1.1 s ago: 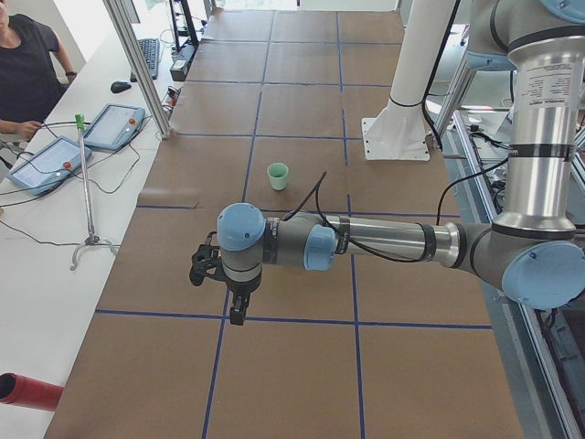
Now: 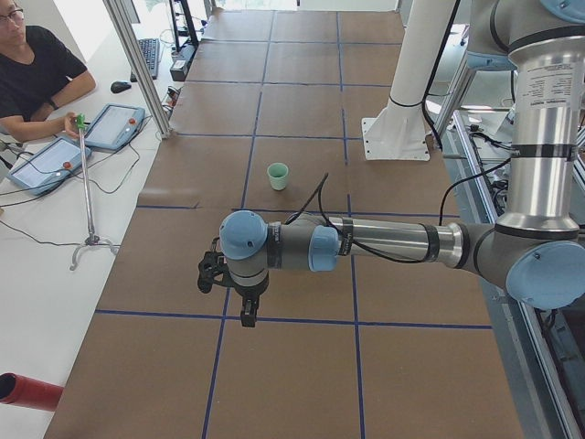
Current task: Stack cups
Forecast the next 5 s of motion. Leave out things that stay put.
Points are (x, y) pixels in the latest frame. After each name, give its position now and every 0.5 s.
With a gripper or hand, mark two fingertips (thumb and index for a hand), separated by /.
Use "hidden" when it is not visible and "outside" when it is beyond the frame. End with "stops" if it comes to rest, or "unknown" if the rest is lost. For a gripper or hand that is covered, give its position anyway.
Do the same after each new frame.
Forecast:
light green cup: hidden hidden hidden (275, 241) (275, 241) (275, 241) (273, 230) (269, 193) (273, 167) (276, 152) (277, 160)
black robot gripper: (248, 327)/(250, 318) (247, 321)/(249, 313) (247, 313)/(249, 305) (264, 276)/(265, 268) (271, 263)/(271, 254) (274, 258)/(273, 249) (277, 243)/(275, 234) (278, 206)/(274, 199) (283, 180)/(279, 173) (287, 163)/(282, 156) (287, 165)/(282, 158)

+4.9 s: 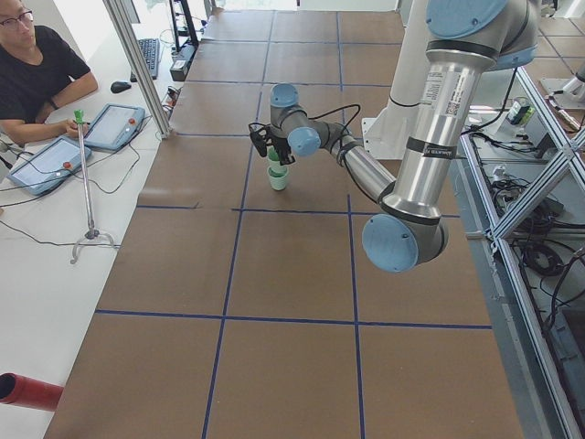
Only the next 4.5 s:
light green cup: (277, 159) (277, 161) (277, 164) (278, 170) stops
black robot gripper: (287, 165)/(282, 158) (288, 165)/(282, 159) (285, 168)/(281, 161) (279, 175)/(278, 168) (274, 207)/(276, 199) (273, 268)/(275, 259) (272, 328)/(274, 318) (271, 340)/(272, 330) (270, 335)/(271, 325) (269, 331)/(270, 321)
human hand on the left: (75, 122)/(86, 126) (75, 122)/(86, 126) (75, 122)/(86, 126) (75, 122)/(86, 126) (74, 119)/(87, 125) (72, 114)/(88, 122) (70, 108)/(90, 120) (72, 109)/(90, 119) (75, 111)/(90, 118) (78, 114)/(90, 118)

